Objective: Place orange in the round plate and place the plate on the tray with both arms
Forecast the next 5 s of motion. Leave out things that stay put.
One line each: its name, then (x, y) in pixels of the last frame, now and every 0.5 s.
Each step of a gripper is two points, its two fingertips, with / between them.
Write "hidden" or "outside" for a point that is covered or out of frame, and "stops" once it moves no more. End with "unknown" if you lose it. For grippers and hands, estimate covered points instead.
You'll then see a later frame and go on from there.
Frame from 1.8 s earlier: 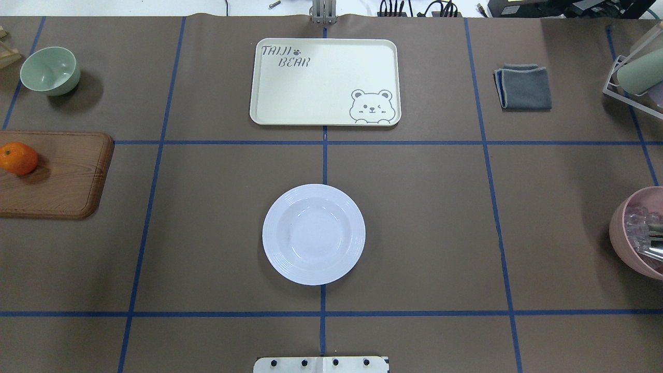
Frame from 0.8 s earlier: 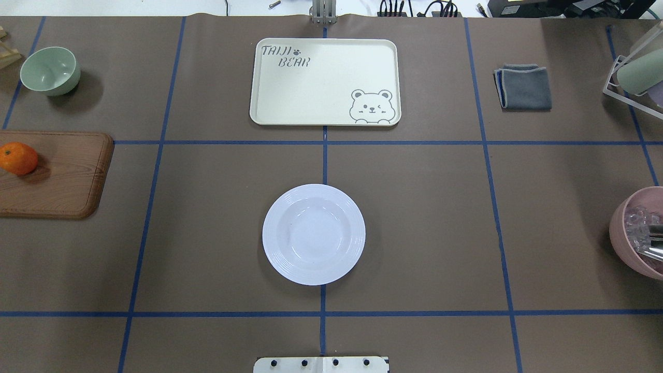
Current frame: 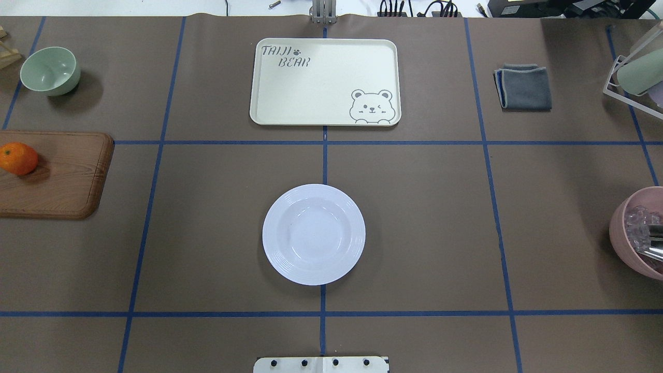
orange: (18, 159) (18, 159) (18, 159) (18, 159) (18, 159) (18, 159) (20, 157) (35, 133) (110, 122) (214, 158) (301, 211)
robot's left gripper: outside outside outside outside/(18, 147) outside/(30, 158) (6, 155)/(37, 167) (14, 158)/(40, 168) (31, 141)/(54, 150) (90, 115)/(121, 119) (214, 160)/(249, 160) (291, 219)/(324, 218)
robot's right gripper: outside outside (652, 104)/outside (632, 115)/outside (632, 118)/outside (633, 119)/outside (632, 119)/outside (632, 119)/outside (630, 119)/outside (607, 118)/(649, 122) (591, 117)/(632, 123)

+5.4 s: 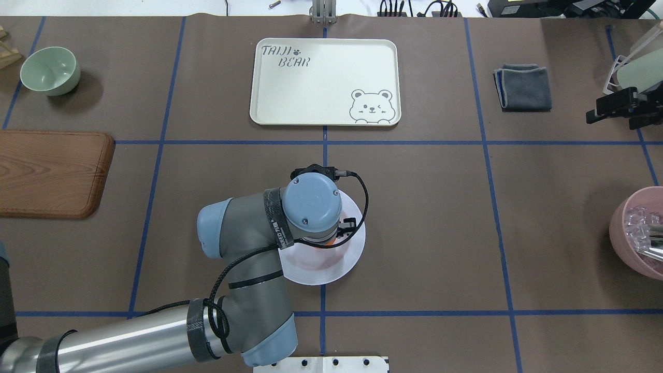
robot's left gripper: (308, 238)/(340, 237) (308, 232)/(345, 231) (235, 172)/(278, 179) (80, 98)/(123, 114) outside/(2, 114) outside outside outside stops
robot's right gripper: (589, 119)/(630, 124) (588, 119)/(629, 124) (568, 117)/(607, 127) (511, 119)/(541, 141) (437, 154)/(463, 180) (383, 224)/(406, 246) (355, 253)/(373, 269) (357, 263)/(367, 271) (351, 262)/(361, 270) (348, 258)/(357, 266) (342, 251)/(351, 259)

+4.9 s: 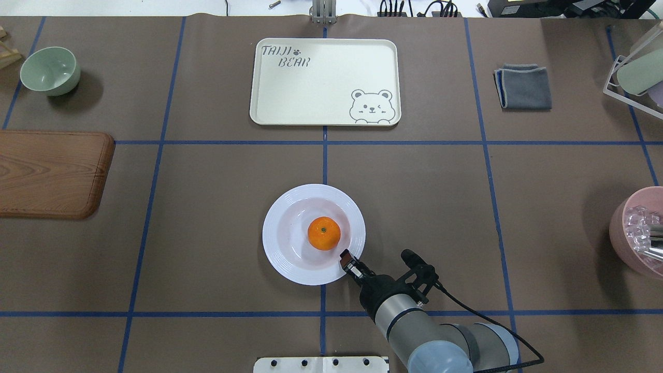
orange: (324, 233) (320, 231) (316, 222) (295, 193) (289, 132) (302, 86) (316, 47) (319, 51) (318, 63) stops
white round plate: (314, 234) (311, 233) (307, 225) (306, 200) (301, 148) (314, 94) (320, 55) (321, 60) (320, 75) stops
robot's right gripper: (344, 252)/(353, 260) (341, 250)/(347, 255) (337, 237)/(341, 241) (338, 212)/(339, 214) (334, 159)/(335, 161) (344, 108)/(344, 111) (338, 72)/(339, 74) (335, 73)/(336, 77) (330, 78)/(339, 103) (343, 92)/(369, 119) (434, 90)/(472, 102)

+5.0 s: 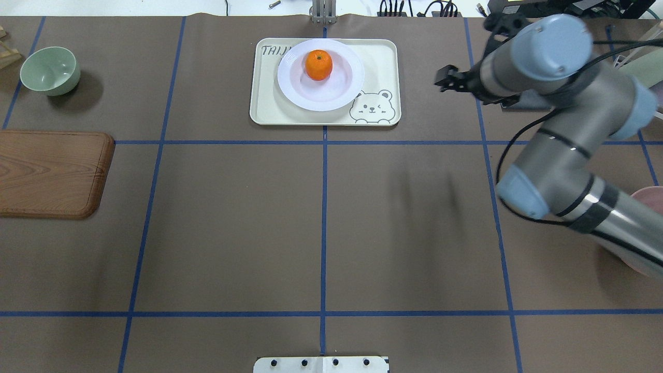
robot's right gripper: (442, 89)/(481, 100) (593, 92)/(637, 87) outside outside outside outside outside stops

